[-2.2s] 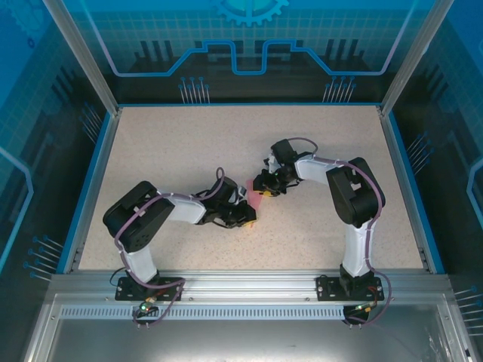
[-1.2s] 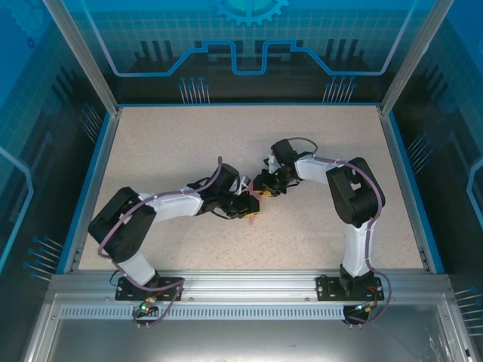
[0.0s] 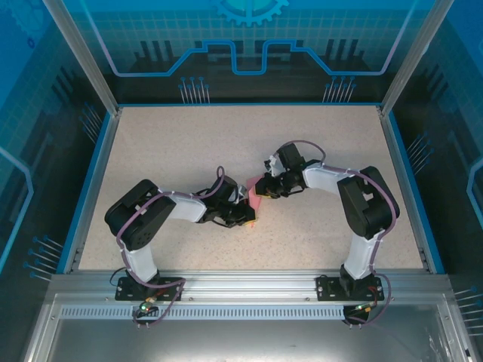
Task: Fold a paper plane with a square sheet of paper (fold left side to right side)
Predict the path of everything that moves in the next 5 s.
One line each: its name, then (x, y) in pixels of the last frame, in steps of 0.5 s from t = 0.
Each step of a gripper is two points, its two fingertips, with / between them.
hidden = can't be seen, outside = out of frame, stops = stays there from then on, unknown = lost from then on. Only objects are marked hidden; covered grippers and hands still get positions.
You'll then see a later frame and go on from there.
robot's right gripper: (255, 194)/(258, 195) (254, 195)/(257, 195) (255, 194)/(258, 194) (261, 182)/(264, 183) (267, 172)/(270, 173) (264, 194)/(266, 195) (255, 204)/(256, 205) (254, 204)/(256, 205) (255, 203)/(256, 203) (260, 192)/(262, 192) (261, 189)/(263, 189)

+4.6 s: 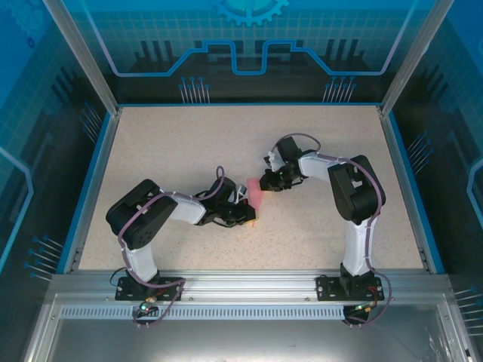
pink paper plane: (256, 195) (256, 195) (256, 195) (256, 195) (248, 193) (248, 197) (259, 205) (259, 205) (261, 196) (268, 172) (271, 164)
robot's left gripper: (256, 219)/(256, 219) (253, 222)/(253, 221) (244, 220)/(250, 217) (213, 201)/(229, 195) (208, 201)/(225, 195) (198, 198)/(217, 191) (198, 198)/(218, 191) (198, 198)/(220, 190) (198, 198)/(220, 190) (199, 196)/(222, 190) (200, 195)/(224, 192)
robot's right gripper: (261, 189)/(263, 190) (261, 187)/(263, 187) (267, 165)/(277, 167) (252, 192)/(265, 193) (257, 194)/(257, 194) (258, 210)/(258, 210) (266, 205)/(275, 206) (256, 216)/(269, 214) (255, 218)/(262, 217) (262, 182)/(262, 182) (270, 175)/(271, 175)

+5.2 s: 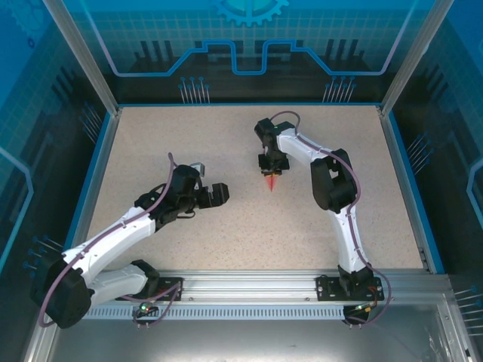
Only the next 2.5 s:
robot's left gripper: (200, 195)/(224, 192) (199, 188)/(222, 181) (162, 176)/(186, 166) (144, 182)/(171, 177) (150, 176)/(177, 174) (157, 174)/(182, 173)
robot's right gripper: (269, 176)/(272, 175) (270, 174)/(278, 173) (308, 165)/(334, 164) (334, 183)/(362, 187) (326, 172)/(352, 174) (312, 172)/(337, 169)

